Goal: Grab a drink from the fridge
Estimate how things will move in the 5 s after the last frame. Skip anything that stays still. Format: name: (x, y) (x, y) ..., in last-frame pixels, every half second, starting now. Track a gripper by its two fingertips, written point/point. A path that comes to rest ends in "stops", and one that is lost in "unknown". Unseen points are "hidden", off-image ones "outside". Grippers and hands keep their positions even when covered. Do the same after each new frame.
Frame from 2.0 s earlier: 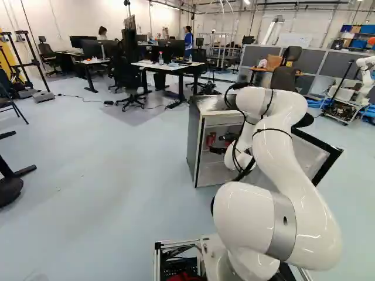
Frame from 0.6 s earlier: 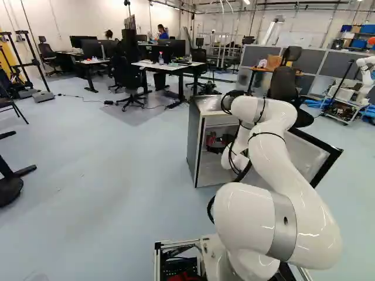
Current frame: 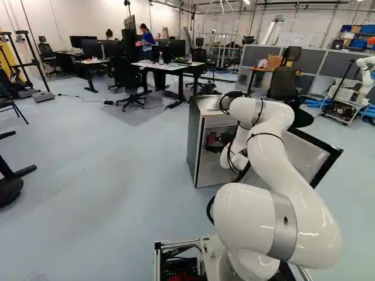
robot's right gripper: (205, 144)/(219, 141) (205, 143)/(218, 141) (206, 143)/(217, 141) (207, 143)/(216, 141) (206, 142)/(216, 140) (206, 142)/(216, 140) (205, 142)/(215, 140) (205, 142)/(214, 139) (202, 140)/(211, 137) stops

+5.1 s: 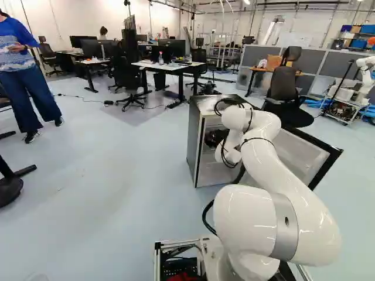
red drink can: (209, 139) (211, 140) (214, 142) (219, 143) (224, 144) (228, 144) (233, 144) (234, 142) (235, 140) (237, 135) (237, 130)
robot's right gripper: (204, 138)/(209, 136) (205, 139)/(210, 137) (208, 142)/(213, 140) (213, 142)/(219, 141) (219, 142)/(225, 141) (223, 142)/(230, 142) (226, 142)/(233, 142) (228, 143)/(235, 143) (229, 139)/(237, 138) (230, 134)/(238, 133) (231, 129)/(239, 129)

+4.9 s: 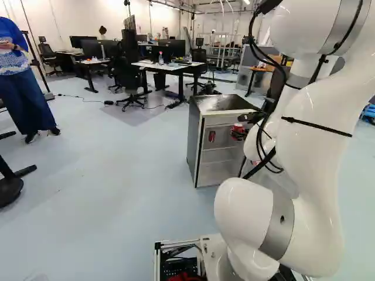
red drink can: (237, 131) (237, 127) (236, 122) (236, 116) (235, 112) (232, 110) (229, 108) (227, 106) (224, 104) stops
robot's right gripper: (231, 130)/(239, 130) (231, 126)/(239, 125) (229, 122)/(238, 120) (229, 116)/(237, 115) (229, 111)/(237, 109) (227, 110)/(235, 109) (223, 106)/(231, 105) (220, 104)/(227, 103) (218, 102)/(225, 101) (217, 101)/(224, 99) (216, 100)/(223, 98)

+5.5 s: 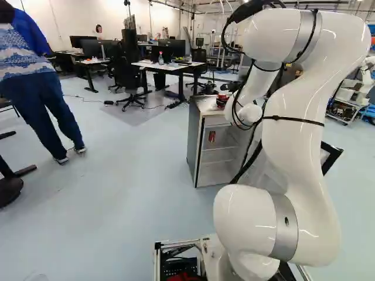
robot's right gripper: (216, 99)/(223, 98) (216, 99)/(223, 99) (216, 100)/(223, 100) (216, 101)/(223, 101) (212, 103)/(230, 101) (215, 105)/(235, 104) (223, 104)/(244, 104) (234, 103)/(255, 103) (244, 103)/(267, 103) (255, 103)/(279, 103) (266, 103)/(293, 104)

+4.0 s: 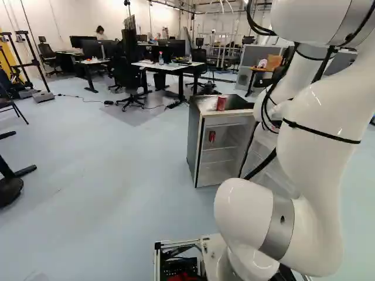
mini fridge door: (285, 165) (285, 165) (285, 165) (285, 165) (285, 165) (285, 165) (285, 165) (285, 165) (285, 165) (282, 166) (277, 167)
robot's right gripper: (244, 103)/(267, 103) (255, 103)/(279, 103) (266, 103)/(293, 104) (279, 102)/(307, 105) (289, 105)/(318, 110) (295, 111)/(323, 118) (296, 117)/(324, 124) (294, 121)/(320, 130) (291, 125)/(316, 135) (288, 131)/(313, 142) (287, 133)/(313, 144)

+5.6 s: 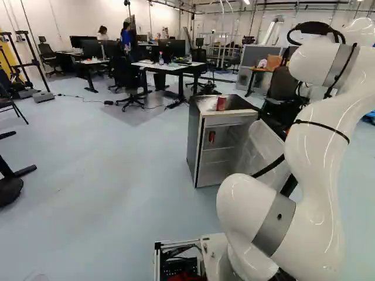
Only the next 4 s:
mini fridge door: (270, 168) (267, 169) (264, 169) (263, 169) (261, 170) (256, 170) (252, 170) (247, 170) (242, 170)
robot's right gripper: (286, 135)/(313, 147) (285, 138)/(312, 149) (284, 141)/(313, 152) (285, 144)/(315, 154) (282, 145)/(313, 154) (279, 146)/(311, 153) (274, 145)/(305, 150) (269, 144)/(299, 146) (263, 142)/(291, 141)

